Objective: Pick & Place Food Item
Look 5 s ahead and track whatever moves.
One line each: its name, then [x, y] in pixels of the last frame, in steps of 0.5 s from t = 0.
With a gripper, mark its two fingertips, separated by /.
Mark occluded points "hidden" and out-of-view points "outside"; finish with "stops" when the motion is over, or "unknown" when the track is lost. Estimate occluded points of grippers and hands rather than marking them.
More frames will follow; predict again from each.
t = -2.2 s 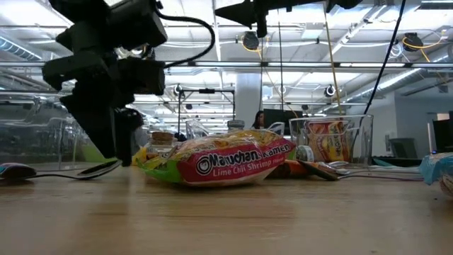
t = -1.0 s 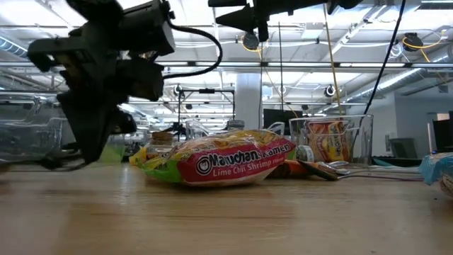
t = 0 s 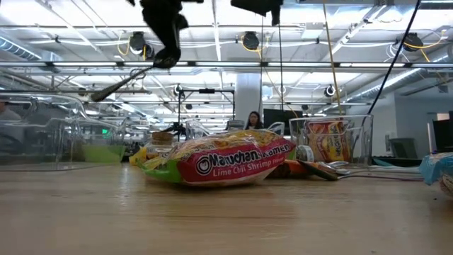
metal spoon: [136, 75] [182, 18] [195, 5] [196, 6] [200, 4] [203, 4] [206, 4] [210, 6] [216, 4] [214, 1] [212, 1]
robot's left gripper: [179, 58]/[179, 58] outside outside outside outside outside outside outside outside outside outside
robot's right gripper: outside/[233, 3] outside/[237, 14] outside/[226, 2] outside outside outside outside outside outside outside outside

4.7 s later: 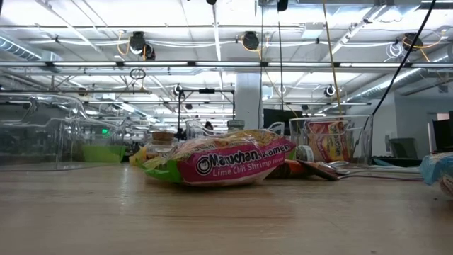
metal spoon: [212, 1] [212, 1] [212, 1] [210, 1] [185, 1] [125, 1] [101, 30] [86, 71] [74, 102] [75, 119] [85, 132]
robot's left gripper: outside outside outside outside outside [126, 4]/[126, 4] [98, 31]/[98, 31] [97, 77]/[97, 77] [82, 107]/[83, 107] [92, 121]/[92, 121] [93, 140]/[93, 140]
robot's right gripper: outside outside outside outside outside outside outside/[282, 1] outside/[282, 3] outside/[282, 8] outside/[281, 10] outside/[278, 15]

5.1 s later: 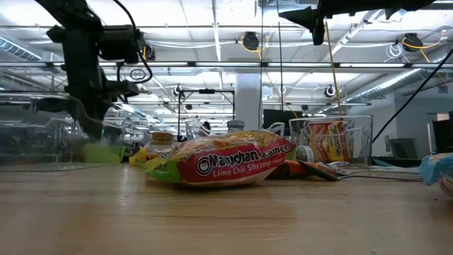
metal spoon: [86, 135] [86, 146] [85, 157] [85, 163] stops
robot's left gripper: [96, 141]/[96, 141] [89, 153]/[89, 153] [88, 154]/[90, 154] [87, 154]/[92, 154] [89, 147]/[94, 146] [91, 92]/[95, 90] outside outside outside [147, 40]/[149, 38] [151, 83]/[156, 80]
robot's right gripper: outside/[278, 15] [278, 4]/[279, 19] [278, 5]/[279, 20] [278, 5]/[279, 20] [278, 4]/[279, 20] [278, 4]/[279, 20] [278, 4]/[279, 20] [278, 8]/[279, 24] [274, 18]/[275, 33] [271, 15]/[271, 33] [271, 14]/[270, 31]

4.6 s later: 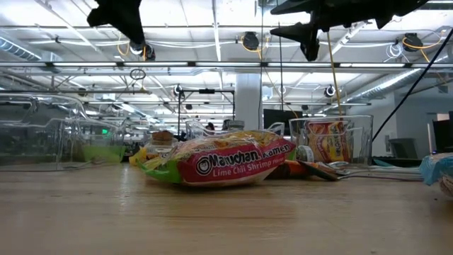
yellow ramen packet: [167, 155] [167, 155] [167, 155] [167, 155] [167, 155] [167, 155] [167, 155] [168, 155] [179, 143] [189, 130] [200, 118]
robot's left gripper: [143, 46]/[146, 44] [159, 90]/[166, 84] [153, 108]/[165, 95] [152, 120]/[160, 116] [143, 144]/[151, 142] [143, 141]/[150, 142] [141, 153]/[148, 155] [138, 160]/[140, 160] [153, 146]/[153, 146] [172, 120]/[172, 120] [196, 90]/[196, 90]
robot's right gripper: [271, 15]/[270, 32] [270, 12]/[270, 30] [270, 10]/[269, 27] [264, 19]/[264, 36] [263, 20]/[263, 37] [262, 26]/[263, 41] [262, 26]/[263, 42] [262, 26]/[263, 42] [262, 26]/[263, 42] [262, 26]/[263, 41] [266, 22]/[264, 36]

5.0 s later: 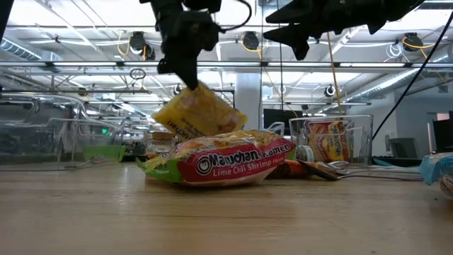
yellow ramen packet: [200, 118] [211, 97] [223, 77] [232, 60] [233, 57] [238, 53] [237, 55] [238, 62] [262, 76] [290, 85] [275, 66]
robot's left gripper: [196, 90]/[196, 90] [215, 63]/[215, 63] [228, 37]/[228, 37] [232, 27]/[232, 27] [233, 22]/[233, 22] [238, 18]/[238, 18] [237, 18]/[237, 18] [234, 29]/[236, 24] [232, 33]/[238, 17] [235, 31]/[241, 15] [253, 10]/outside
robot's right gripper: [266, 22]/[264, 36] [270, 40]/[269, 54] [270, 51]/[270, 62] [269, 56]/[272, 65] [269, 58]/[273, 66] [270, 59]/[271, 64] [270, 59]/[270, 59] [271, 59]/[271, 59] [275, 64]/[275, 64] [286, 48]/[286, 48] [272, 15]/[272, 15]

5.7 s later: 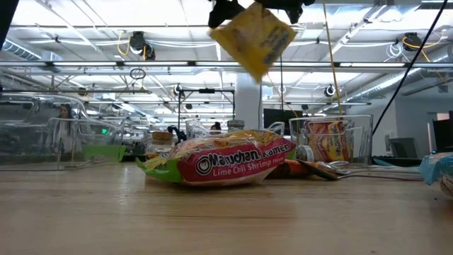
yellow ramen packet: [253, 40] [257, 43] [255, 41] [256, 41] [260, 35] [264, 30] [266, 27] [266, 26] [264, 23] [268, 28] [279, 38]
robot's left gripper: [256, 20]/[263, 1] [256, 17]/[260, 8] [258, 13]/[258, 13] [258, 12]/[258, 12] [261, 7]/[261, 7] outside outside outside outside [263, 7]/[265, 1] outside
robot's right gripper: [261, 4]/[261, 4] [261, 5]/[261, 5] [261, 5]/[261, 5] outside outside outside/[274, 8] [281, 2]/[277, 17] [279, 8]/[278, 12] [279, 9]/[279, 10] [279, 10]/[279, 10] [288, 19]/[288, 19]

